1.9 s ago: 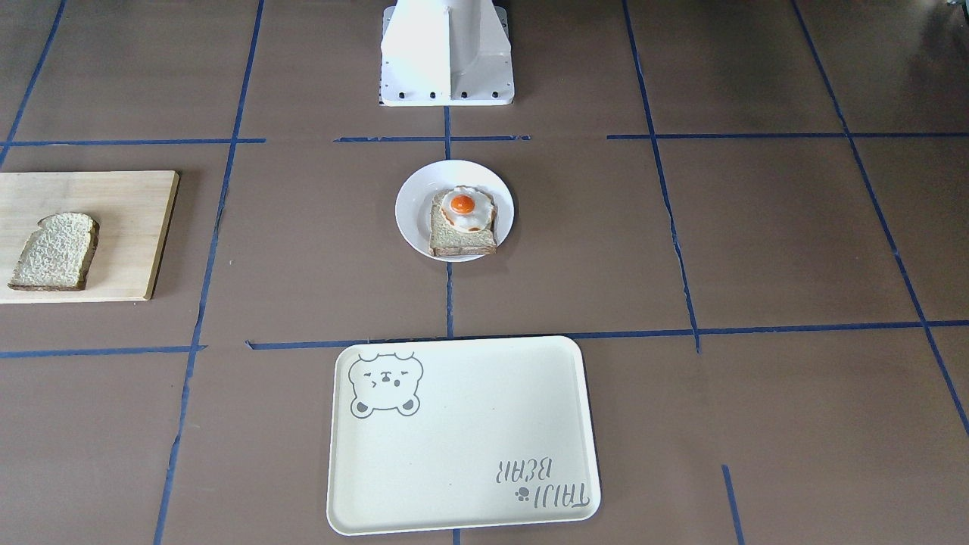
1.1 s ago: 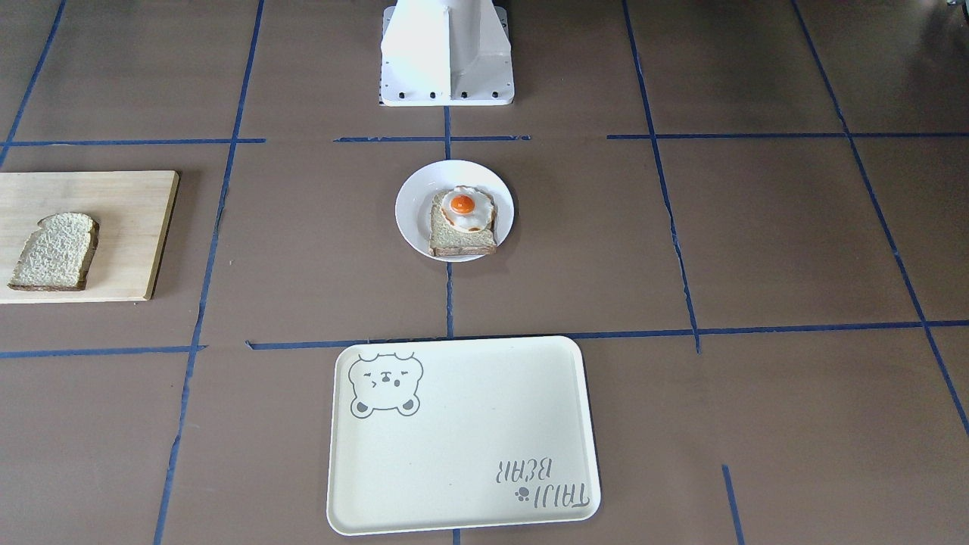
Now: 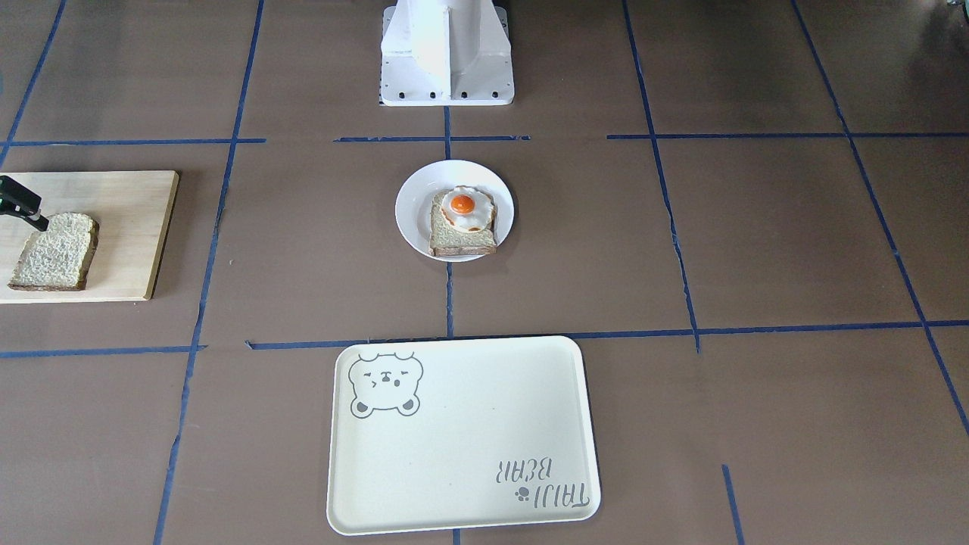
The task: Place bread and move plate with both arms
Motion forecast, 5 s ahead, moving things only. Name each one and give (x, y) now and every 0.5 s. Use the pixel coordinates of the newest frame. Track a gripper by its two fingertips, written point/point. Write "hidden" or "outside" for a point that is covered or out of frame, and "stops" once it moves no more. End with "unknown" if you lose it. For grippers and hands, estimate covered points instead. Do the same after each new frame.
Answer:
plain bread slice: (56, 251) (56, 251) (60, 251) (66, 251) (71, 251) (93, 249) (171, 244) (249, 240) (339, 231) (442, 216) (465, 212)
robot's right gripper: (46, 227)/outside (67, 234)/(21, 242) (64, 236)/(24, 242) (62, 237)/(30, 241) (50, 240)/(48, 241) (55, 236)/(53, 236) (70, 225)/(69, 225) (165, 232)/(164, 232) (327, 218)/(325, 219) (424, 202)/(422, 203) (442, 199)/(440, 199)

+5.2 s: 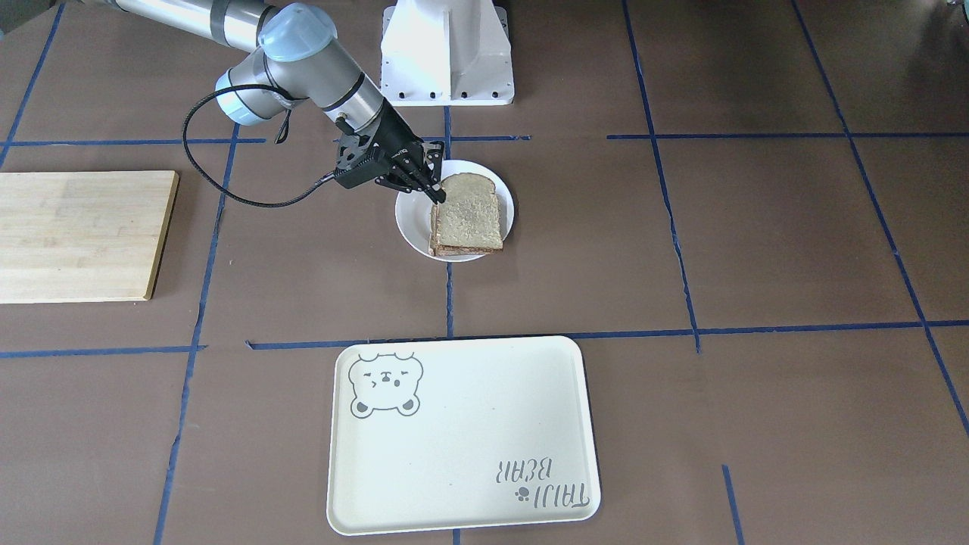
robot's left gripper: outside outside outside outside outside outside outside outside/(924, 174) (877, 193)/(838, 167) (785, 197)/(749, 175) (685, 192)/(654, 170)
robot's right gripper: (442, 199)/(441, 200) (439, 199)/(438, 199) (438, 199)/(436, 200) (435, 205)/(404, 213) (350, 237)/(296, 242) (153, 242)/(85, 253) outside outside outside stops

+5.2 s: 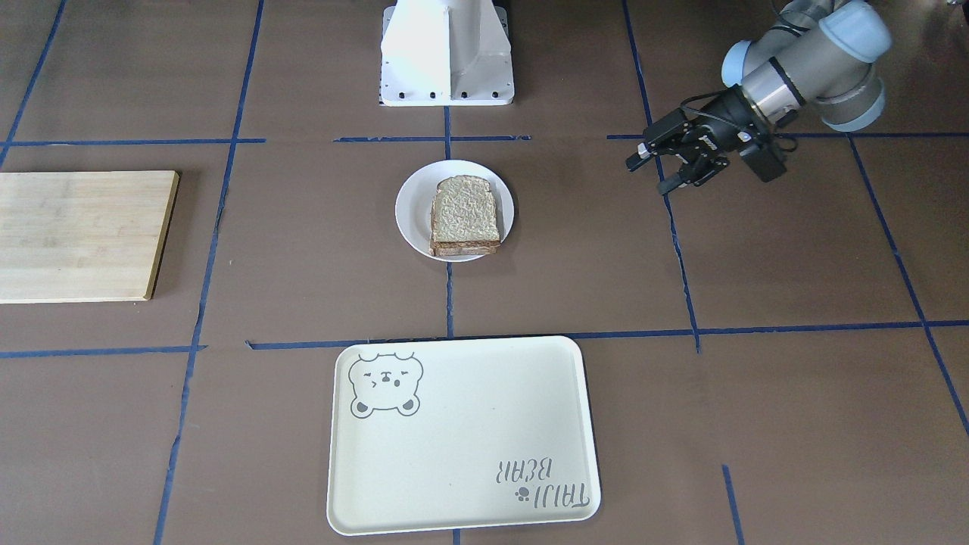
plain bread slice: (465, 212) (465, 212) (465, 212) (464, 212) (462, 213) (459, 213) (456, 214) (450, 220) (461, 302) (472, 384) (477, 426)
round white plate: (454, 210) (454, 210) (454, 210) (454, 211) (452, 211) (450, 212) (448, 212) (445, 218) (455, 298) (464, 377) (468, 419)
bread slice with fried egg: (463, 223) (463, 223) (463, 223) (463, 223) (461, 223) (459, 224) (457, 225) (453, 232) (464, 312) (475, 392) (480, 433)
robot's left gripper: (657, 190)/(627, 167) (554, 186)/(527, 165) (525, 195)/(500, 177) (512, 197)/(497, 187) (511, 199)/(498, 192) (505, 204)/(496, 198) (493, 202)/(489, 200) (490, 201)/(488, 200) (503, 228)/(502, 228) (506, 328)/(506, 328) (502, 388)/(501, 388)

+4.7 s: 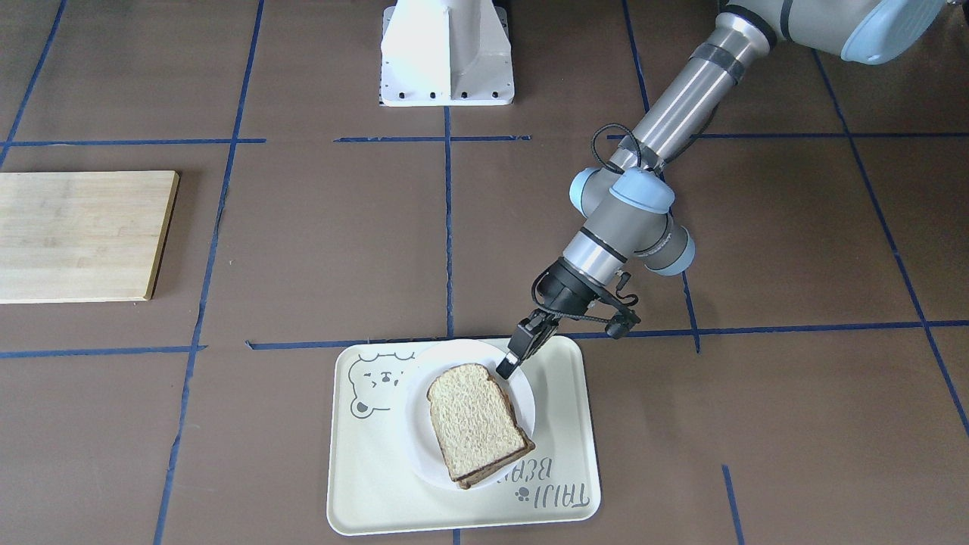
robot's left gripper: (504, 370)/(503, 370) (501, 390)/(498, 391) (517, 376)/(498, 382) (587, 306)/(560, 310) (741, 219)/(690, 215) (897, 170)/(831, 160) outside/(922, 128) outside/(927, 132) outside/(921, 137) stops

